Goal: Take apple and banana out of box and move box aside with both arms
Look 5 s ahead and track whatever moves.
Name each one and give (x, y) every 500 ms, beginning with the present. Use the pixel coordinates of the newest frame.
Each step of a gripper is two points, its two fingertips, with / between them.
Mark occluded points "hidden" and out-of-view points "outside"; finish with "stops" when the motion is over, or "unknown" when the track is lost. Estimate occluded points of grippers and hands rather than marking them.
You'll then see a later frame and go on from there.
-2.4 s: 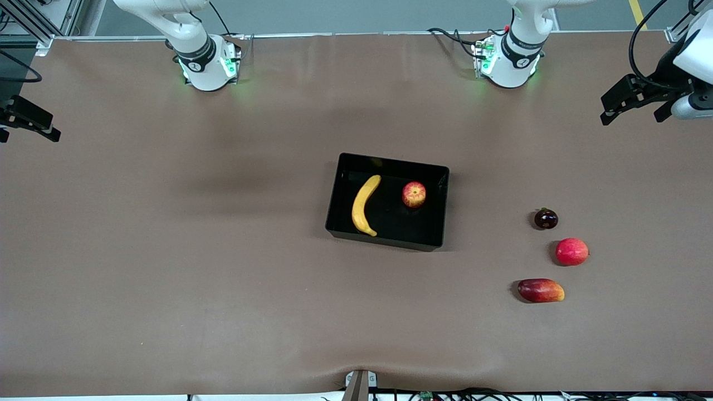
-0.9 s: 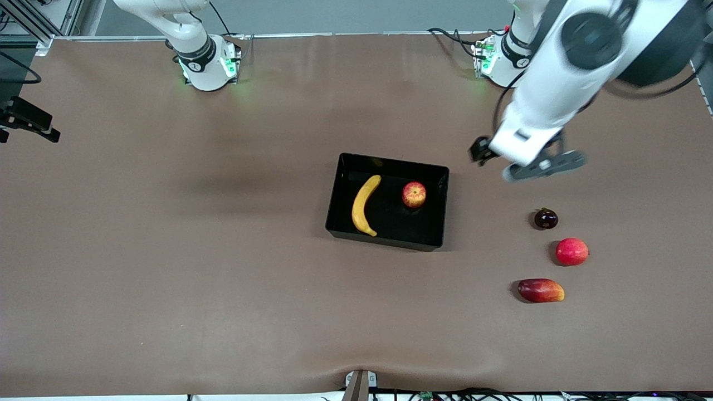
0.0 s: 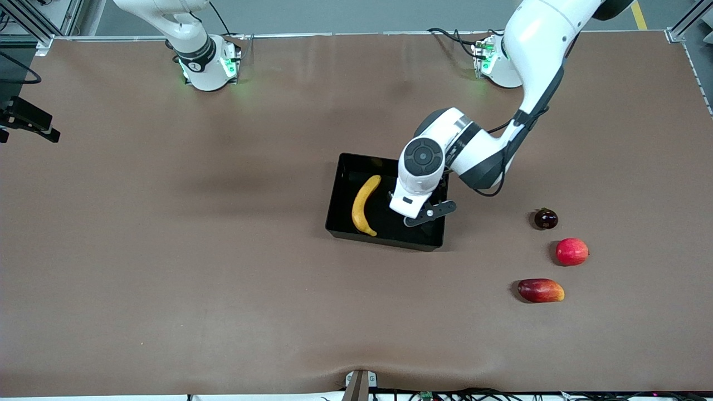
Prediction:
red-yellow apple: hidden hidden hidden (424, 197) (449, 202) (491, 223) (525, 242) (525, 246) (526, 249) stops
robot's left gripper: (400, 200)/(429, 190) (402, 200)/(430, 190) (401, 199)/(427, 189) (401, 201)/(422, 193) (421, 201)/(446, 192) (503, 228)/(530, 221) (510, 242)/(533, 238) (519, 251)/(542, 247) (515, 254)/(540, 249) (521, 257)/(553, 252) (460, 229)/(495, 229)

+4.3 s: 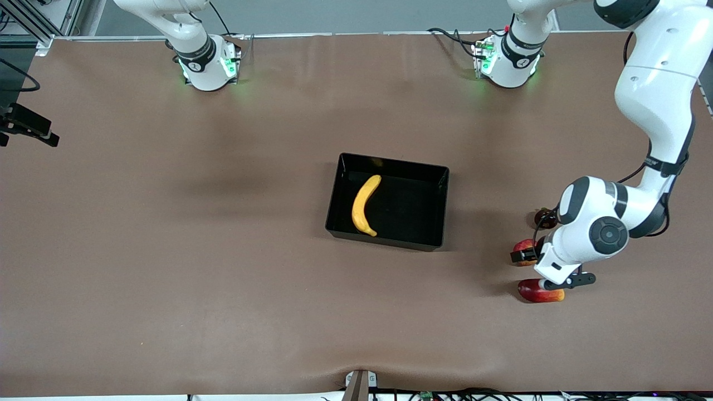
yellow banana: (364, 205) (364, 205) (364, 205) (364, 205) (366, 205) (370, 206) (390, 209) (464, 228) (497, 231) (499, 242) (499, 246)
robot's left gripper: (518, 258)/(548, 253) (495, 242)/(530, 240) (403, 208)/(437, 212) (353, 202)/(383, 208) (354, 205)/(379, 210) (360, 206)/(371, 208) (371, 206)/(384, 207) (452, 225)/(467, 227) (483, 225)/(496, 228) (489, 239)/(501, 242) (489, 243)/(501, 246)
robot's right gripper: (8, 142)/(55, 142) (8, 142)/(55, 142) (7, 142)/(55, 142) (7, 142)/(55, 142) (7, 142)/(55, 143) (7, 142)/(55, 143) (13, 147)/(59, 148) (61, 149)/(104, 146) (178, 170)/(216, 166) (276, 180)/(309, 179) (315, 188)/(345, 188)

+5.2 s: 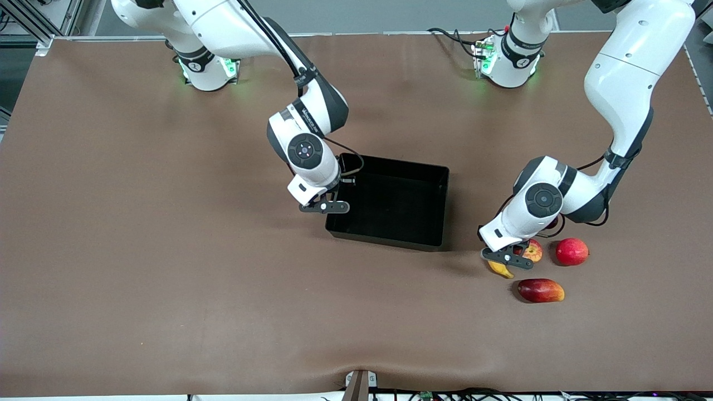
black box: (388, 202) (387, 198) (371, 210) (306, 217) (246, 222) (217, 215) (188, 209) (167, 204) stops
robot's left gripper: (489, 244)/(500, 247) (478, 244)/(501, 250) (494, 240)/(532, 249) (532, 201)/(576, 203) (593, 168)/(640, 165) (607, 134)/(660, 129) (600, 131)/(649, 126) (596, 118)/(644, 113) (599, 112)/(647, 108) (611, 100)/(661, 98) (606, 101)/(655, 100)
robot's right gripper: (324, 190)/(346, 189) (333, 195)/(334, 195) (314, 204)/(316, 205) (259, 215)/(260, 215) (183, 221)/(184, 221) (128, 214)/(129, 214) (107, 204)/(108, 204) (106, 203)/(116, 202) (56, 229)/(90, 221) (55, 228)/(92, 220) (41, 165)/(82, 159)

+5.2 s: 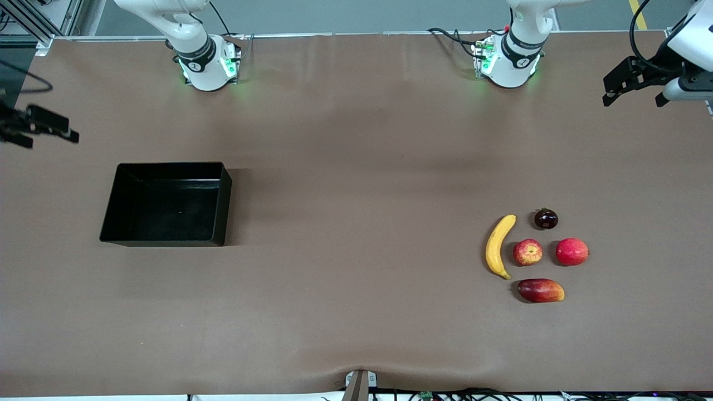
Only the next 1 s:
robot's right gripper: (33, 144)/(76, 139) (19, 121)/(70, 117) (11, 125)/(61, 122)

